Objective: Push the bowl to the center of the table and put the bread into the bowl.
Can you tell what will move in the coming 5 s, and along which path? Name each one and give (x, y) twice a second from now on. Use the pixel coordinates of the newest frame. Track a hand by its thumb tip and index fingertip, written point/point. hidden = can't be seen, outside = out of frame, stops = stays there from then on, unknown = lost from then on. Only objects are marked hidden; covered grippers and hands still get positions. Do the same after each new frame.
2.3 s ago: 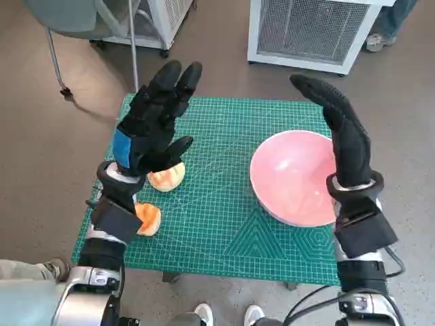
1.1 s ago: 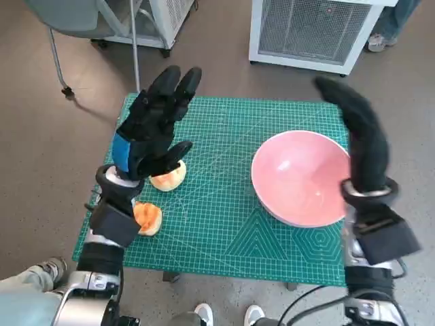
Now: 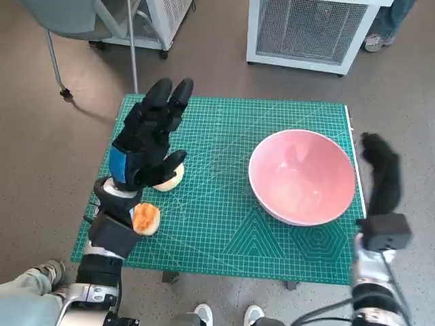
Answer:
pink bowl: (302, 178) (279, 177) (258, 168) (244, 162) stops
hand on the left: (185, 153)/(168, 80) (181, 156)/(165, 83) (173, 155)/(156, 84) (171, 157)/(153, 86) (162, 157)/(142, 86) (162, 156)/(142, 84) (140, 179)/(135, 107) (119, 203)/(128, 130) (106, 226)/(128, 153) (107, 247)/(138, 177) (115, 247)/(144, 182)
hand on the right: (395, 156)/(367, 134) (356, 143)/(330, 129) (343, 120)/(315, 109) (327, 107)/(298, 99) (349, 94)/(317, 79) (324, 103)/(293, 70) (323, 108)/(290, 75) (323, 113)/(287, 80) stops

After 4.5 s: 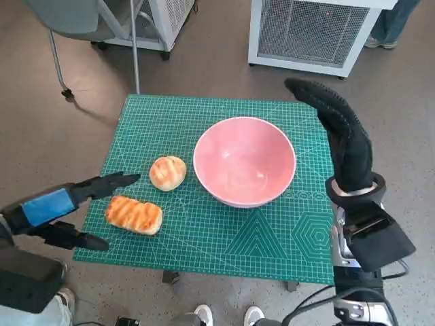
oblong ridged bread: (134, 215) (134, 215) (134, 214) (134, 214) (132, 214) (129, 213) (146, 183) (201, 150) (242, 146) (248, 150) (255, 156)
hand on the left: (107, 247)/(138, 177) (115, 247)/(144, 182) (123, 247)/(150, 188) (130, 247)/(156, 194) (130, 241)/(155, 199) (129, 235)/(154, 204) (144, 205)/(167, 173) (197, 174)/(227, 143) (238, 168)/(272, 144) (244, 171)/(276, 147) (238, 178)/(274, 132)
hand on the right: (324, 115)/(286, 82) (324, 115)/(288, 82) (325, 115)/(289, 83) (326, 115)/(291, 83) (327, 115)/(292, 83) (327, 115)/(293, 83) (327, 117)/(293, 85) (327, 119)/(294, 87) (331, 120)/(298, 88) (335, 123)/(303, 92) (335, 123)/(303, 92)

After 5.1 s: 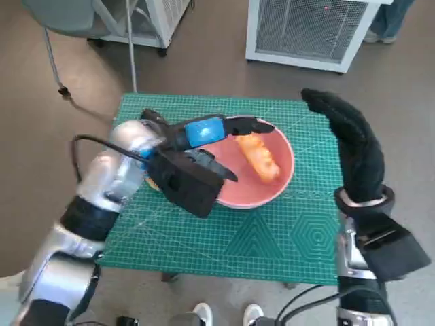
oblong ridged bread: (258, 157) (241, 166) (245, 168) (245, 169) stops
round bread bun: (167, 174) (167, 174) (170, 173) (170, 173) (167, 173) (167, 173) (167, 174) (163, 177) (165, 159) (195, 121) (240, 136)
hand on the left: (237, 179)/(273, 128) (170, 170)/(202, 92) (137, 170)/(161, 90) (146, 180)/(163, 111) (163, 187)/(177, 131) (173, 189)/(185, 138) (169, 192)/(186, 153) (163, 192)/(181, 167) (159, 170)/(182, 147) (191, 136)/(213, 110) (233, 153)/(257, 135)

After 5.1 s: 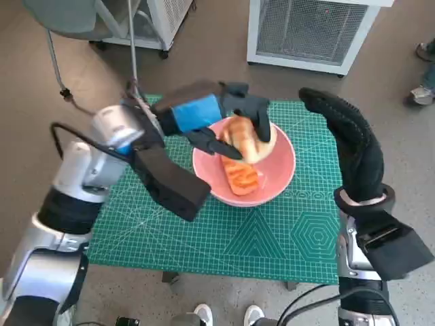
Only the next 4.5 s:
round bread bun: (249, 139) (248, 160) (243, 162) stops
hand on the left: (241, 157)/(266, 140) (241, 175)/(265, 160) (233, 168)/(273, 149) (224, 162)/(266, 139) (217, 152)/(246, 96) (193, 147)/(191, 62) (161, 148)/(144, 69) (136, 150)/(108, 77) (140, 152)/(111, 80) (147, 156)/(120, 84)
hand on the right: (332, 122)/(300, 91) (333, 122)/(302, 91) (333, 123)/(302, 92) (331, 123)/(300, 92) (330, 122)/(298, 90) (325, 119)/(293, 87) stops

